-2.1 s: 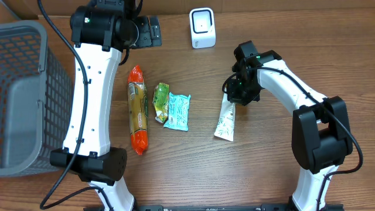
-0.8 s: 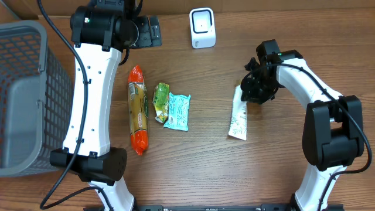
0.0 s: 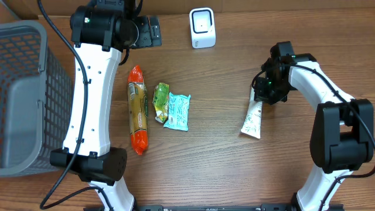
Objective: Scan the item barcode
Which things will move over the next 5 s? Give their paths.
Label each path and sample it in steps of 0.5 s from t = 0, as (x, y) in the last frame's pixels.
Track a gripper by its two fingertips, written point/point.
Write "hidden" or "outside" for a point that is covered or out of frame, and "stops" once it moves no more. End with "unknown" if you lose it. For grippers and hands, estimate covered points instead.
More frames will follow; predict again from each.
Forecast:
white tube with gold cap: (255, 110) (230, 115) (241, 119) (248, 119) (250, 120) (250, 120) (253, 125) (256, 127) (258, 127) (248, 119) (231, 108)
robot's right gripper: (256, 100)/(256, 100) (229, 109)/(229, 109) (243, 112)/(244, 113) (254, 110)/(267, 113) (257, 103)/(271, 108) (247, 99)/(268, 110) (220, 118)/(246, 120) (239, 129)/(262, 129) (250, 138)/(269, 138) (256, 132)/(257, 132) (221, 111)/(222, 111)

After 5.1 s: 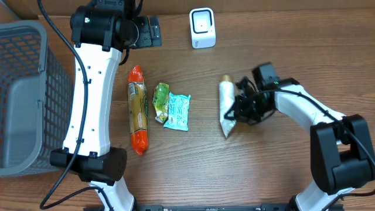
white tube with gold cap: (227, 105) (233, 108) (239, 110) (242, 112) (240, 108) (239, 89) (233, 81) (224, 75) (220, 66) hidden (221, 20)
robot's left gripper: (120, 39)/(154, 34) (120, 39)/(154, 34) (120, 39)/(154, 34) (120, 39)/(154, 34) (120, 39)/(154, 34) (120, 39)/(154, 34) (95, 51)/(129, 47) (80, 51)/(115, 49) stops
robot's right gripper: (225, 117)/(226, 117) (242, 117)/(255, 124) (247, 113)/(264, 118) (240, 112)/(254, 114) (243, 118)/(243, 118) (239, 95)/(240, 95) (236, 85)/(236, 85) (220, 78)/(220, 78) (223, 67)/(223, 67) (228, 12)/(228, 12) (222, 21)/(222, 21)

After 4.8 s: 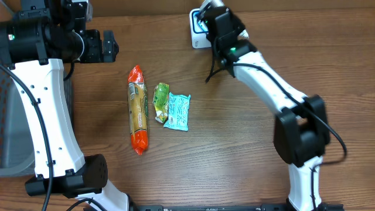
white tube with gold cap: (224, 21) (216, 19) (219, 21) (256, 58) (285, 87) (286, 87) (288, 95) stops
light blue packet: (178, 111) (178, 111) (178, 111) (178, 111) (178, 111) (178, 111) (178, 111) (178, 111) (178, 111) (182, 110) (188, 108)
robot's right gripper: (226, 19)/(226, 19) (220, 23)/(220, 23) (224, 26)/(224, 26) (287, 51)/(287, 51) (286, 86)/(286, 86) (288, 83)/(288, 84) (274, 70)/(284, 85) (217, 71)/(235, 80) (187, 98)/(205, 103) (178, 103)/(190, 105) (191, 104)/(191, 104)

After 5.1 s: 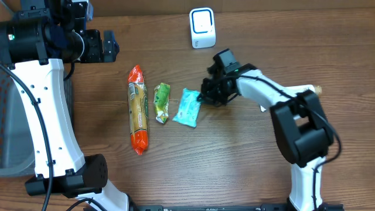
light blue packet: (189, 108) (203, 107) (209, 107) (209, 107) (209, 107) (208, 108) (213, 95) (222, 74) (229, 55) (218, 16) (210, 6)
robot's right gripper: (197, 102)/(197, 102) (209, 97)/(221, 103) (210, 93)/(230, 89) (221, 92)/(235, 89) (216, 100)/(229, 97) (214, 104)/(215, 103) (221, 99)/(221, 99) (234, 69)/(234, 69) (243, 58)/(243, 58) (226, 8)/(226, 8) (211, 6)/(211, 6)

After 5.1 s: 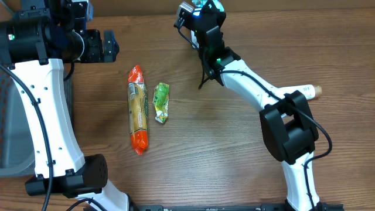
light blue packet: (209, 6) (213, 7) (221, 9) (230, 12) (239, 15) (271, 54) (282, 70) (279, 68) stops
robot's right gripper: (211, 4)/(211, 4) (217, 5)/(217, 5) (216, 5)/(216, 5) (208, 14)/(208, 14) (250, 16)/(250, 16) (303, 64)/(303, 64) (298, 85)/(302, 91) (290, 72)/(306, 85) (212, 61)/(234, 65) (162, 85)/(182, 84) (153, 114)/(173, 111)

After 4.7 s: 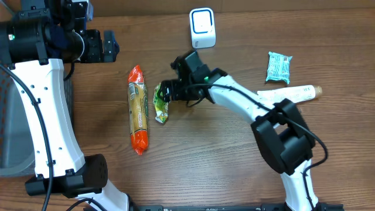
green snack packet: (161, 103) (162, 104) (168, 100) (172, 94) (178, 98) (184, 107) (190, 116) (191, 115) (192, 114) (187, 104) (185, 79)
robot's right gripper: (159, 96)/(178, 94) (157, 117)/(171, 116) (169, 112)/(173, 112) (176, 101)/(178, 102) (182, 109)/(188, 113) (193, 99)/(217, 98) (185, 132)/(206, 118) (189, 128)/(207, 117) (195, 124)/(203, 120) (190, 121)/(193, 120) (190, 85)/(192, 86)

